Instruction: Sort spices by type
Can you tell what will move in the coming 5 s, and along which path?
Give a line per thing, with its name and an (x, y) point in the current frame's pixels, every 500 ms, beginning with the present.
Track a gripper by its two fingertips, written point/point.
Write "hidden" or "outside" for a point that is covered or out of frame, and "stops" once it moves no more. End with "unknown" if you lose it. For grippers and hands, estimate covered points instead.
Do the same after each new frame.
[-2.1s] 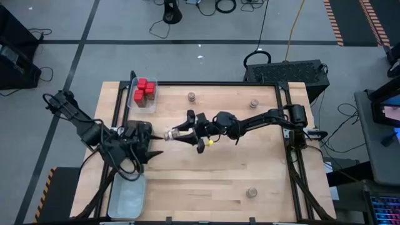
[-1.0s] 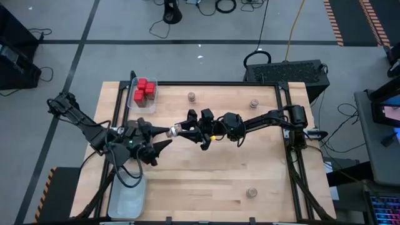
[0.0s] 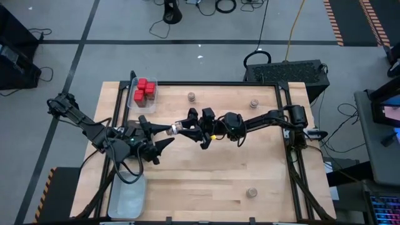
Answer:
small glass spice jar with silver lid: (174, 129) (175, 129) (175, 130) (176, 131) (175, 131) (170, 133) (156, 150) (138, 167) hidden hidden hidden
robot's left gripper: (172, 126)/(175, 138) (172, 126)/(175, 137) (173, 128)/(175, 136) (173, 129)/(175, 137) (171, 129)/(173, 137) (166, 128)/(169, 136) (157, 150)/(157, 160) (136, 164)/(136, 173) (129, 179)/(129, 188) (132, 185)/(131, 193) (128, 183)/(126, 191)
robot's right gripper: (179, 130)/(176, 124) (179, 130)/(177, 124) (179, 130)/(177, 124) (180, 132)/(177, 124) (183, 139)/(177, 130) (181, 129)/(176, 120) (182, 125)/(177, 118) (182, 125)/(177, 118) (182, 126)/(177, 119) (181, 130)/(176, 122) (181, 130)/(176, 122)

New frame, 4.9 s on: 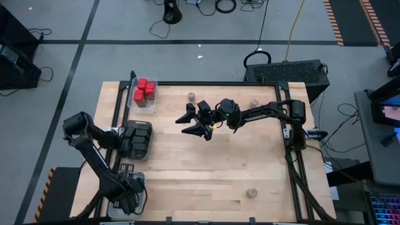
robot's left gripper: (128, 181)/(126, 189) (128, 182)/(126, 190) (127, 180)/(125, 190) (126, 177)/(124, 189) (144, 179)/(141, 192) (180, 171)/(176, 186) (180, 145)/(178, 159) (170, 146)/(169, 159) stops
robot's right gripper: (181, 130)/(176, 122) (181, 131)/(176, 123) (181, 132)/(176, 124) (181, 132)/(176, 124) (183, 133)/(177, 127) (198, 137)/(198, 129) (211, 142)/(212, 132) (213, 139)/(215, 129) (227, 113)/(233, 106) (247, 97)/(256, 93) (252, 101)/(260, 97)

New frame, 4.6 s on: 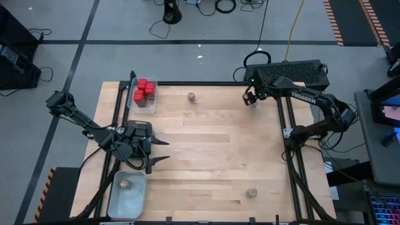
small glass spice jar with silver lid: (254, 104) hidden hidden hidden hidden (247, 108) (245, 109) (243, 109) (235, 114) (216, 128) (207, 139)
robot's left gripper: (170, 144)/(170, 157) (170, 144)/(170, 156) (170, 144)/(170, 156) (170, 144)/(170, 156) (170, 144)/(170, 156) (170, 144)/(170, 156) (170, 144)/(170, 156) (170, 144)/(170, 156) (171, 142)/(172, 154) (182, 135)/(183, 147) (192, 137)/(193, 149)
robot's right gripper: (250, 98)/(259, 94) (252, 103)/(260, 99) (247, 104)/(255, 100) (243, 110)/(250, 105) (241, 110)/(249, 106) (242, 110)/(250, 107) (240, 110)/(247, 106) (240, 108)/(246, 106) (232, 113)/(235, 110) (209, 133)/(210, 127) (204, 145)/(204, 137)

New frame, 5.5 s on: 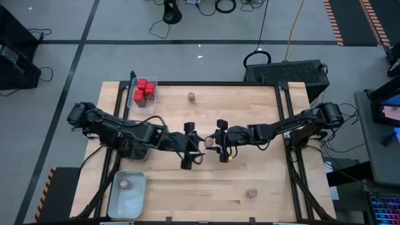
small glass spice jar with silver lid: (209, 142) (209, 143) (209, 143) (209, 143) (209, 143) (209, 143) (209, 143) (209, 143) (202, 144) (181, 152) (155, 170)
robot's left gripper: (206, 140)/(205, 153) (211, 136)/(211, 148) (213, 136)/(212, 148) (212, 137)/(211, 148) (212, 137)/(211, 147) (211, 137)/(211, 147) (211, 138)/(210, 147) (211, 138)/(210, 147) (207, 137)/(206, 146) (181, 150)/(179, 159) (149, 168)/(148, 177)

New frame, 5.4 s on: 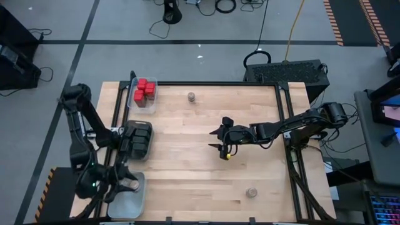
robot's left gripper: (138, 181)/(135, 190) (139, 181)/(138, 190) (140, 178)/(139, 187) (140, 178)/(140, 186) (138, 176)/(138, 187) (141, 172)/(141, 184) (162, 166)/(162, 179) (185, 173)/(180, 186) (189, 173)/(183, 185) stops
robot's right gripper: (209, 144)/(210, 134) (206, 143)/(207, 133) (206, 143)/(207, 133) (206, 143)/(207, 133) (206, 143)/(207, 133) (202, 144)/(202, 134) (206, 163)/(204, 153) (242, 181)/(245, 171) (256, 197)/(260, 188) (253, 197)/(257, 188) (251, 197)/(254, 188)

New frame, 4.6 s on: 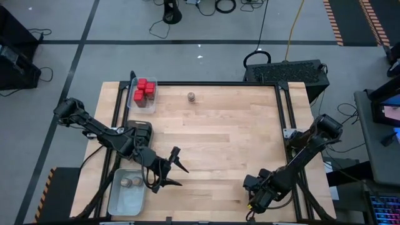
small glass spice jar with silver lid: hidden hidden hidden (222, 184) (208, 178) hidden hidden hidden hidden hidden (199, 165)
robot's left gripper: (189, 173)/(182, 185) (189, 173)/(182, 185) (189, 173)/(182, 185) (191, 170)/(185, 183) (190, 168)/(186, 180) (188, 170)/(183, 183) (186, 172)/(181, 185) (181, 170)/(177, 182) (181, 169)/(177, 182) (185, 163)/(182, 176) (198, 158)/(196, 169)
robot's right gripper: (252, 198)/(255, 189) (250, 196)/(253, 187) (245, 194)/(248, 187) (223, 187)/(222, 179) (209, 181)/(207, 172) (204, 174)/(203, 166) (197, 174)/(196, 167) (197, 171)/(196, 163) (197, 169)/(195, 160) (209, 158)/(208, 148) (222, 161)/(224, 150)

